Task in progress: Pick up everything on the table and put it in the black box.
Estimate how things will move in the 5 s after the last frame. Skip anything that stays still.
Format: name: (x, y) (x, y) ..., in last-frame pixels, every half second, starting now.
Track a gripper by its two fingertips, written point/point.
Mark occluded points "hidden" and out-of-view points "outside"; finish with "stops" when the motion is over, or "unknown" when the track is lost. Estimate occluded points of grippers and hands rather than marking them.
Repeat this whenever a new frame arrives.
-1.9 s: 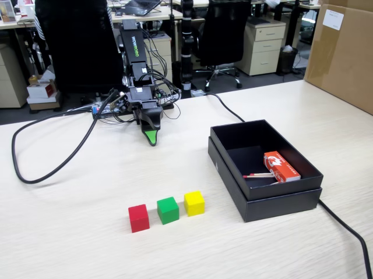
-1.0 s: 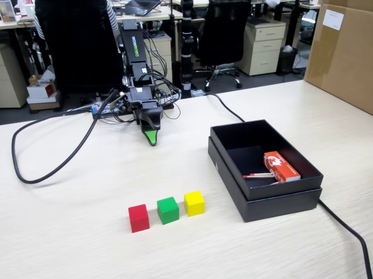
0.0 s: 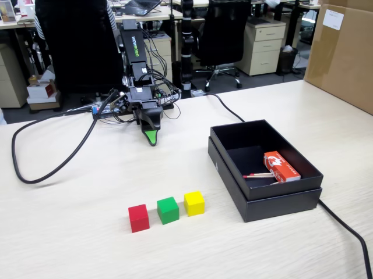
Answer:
red cube: (139, 219) (139, 219) (139, 219) (139, 219) (139, 219) (146, 212) (183, 181) (221, 150) (244, 135) (245, 145) (246, 155)
black robot gripper: (153, 145)/(157, 129) (155, 145)/(160, 130) (147, 129)/(149, 130) (136, 163)/(135, 167) (135, 201)/(135, 209) (143, 207)/(144, 218) (180, 179)/(186, 185) (217, 151)/(228, 153) (229, 136)/(242, 135) (203, 141)/(211, 141) (177, 147)/(181, 147)

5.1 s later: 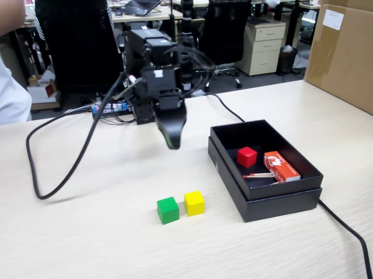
green cube: (168, 210) (168, 210) (167, 209) (177, 188) (235, 108) (235, 142) (233, 163) (231, 166) stops
black robot gripper: (172, 148)/(175, 148) (164, 188)/(166, 196) (164, 205)/(170, 217) (174, 190)/(177, 199) (229, 115)/(242, 115) (235, 146)/(244, 146) (234, 150)/(245, 150) (211, 132)/(225, 131) (188, 150)/(197, 153) (189, 186)/(198, 194) (187, 197)/(194, 206)

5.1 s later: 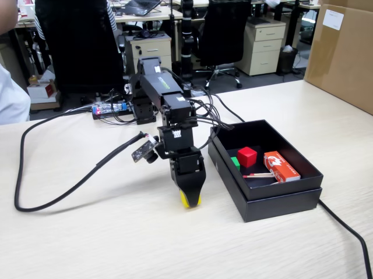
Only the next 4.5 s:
yellow cube: (190, 197) (209, 179) (228, 161) (240, 151) stops
black robot gripper: (187, 198)/(193, 207) (206, 181)/(214, 187) (224, 164)/(235, 168) (225, 149)/(235, 150) (198, 138)/(205, 134) (171, 126)/(176, 118) (154, 135)/(159, 123) (151, 145)/(155, 131) stops

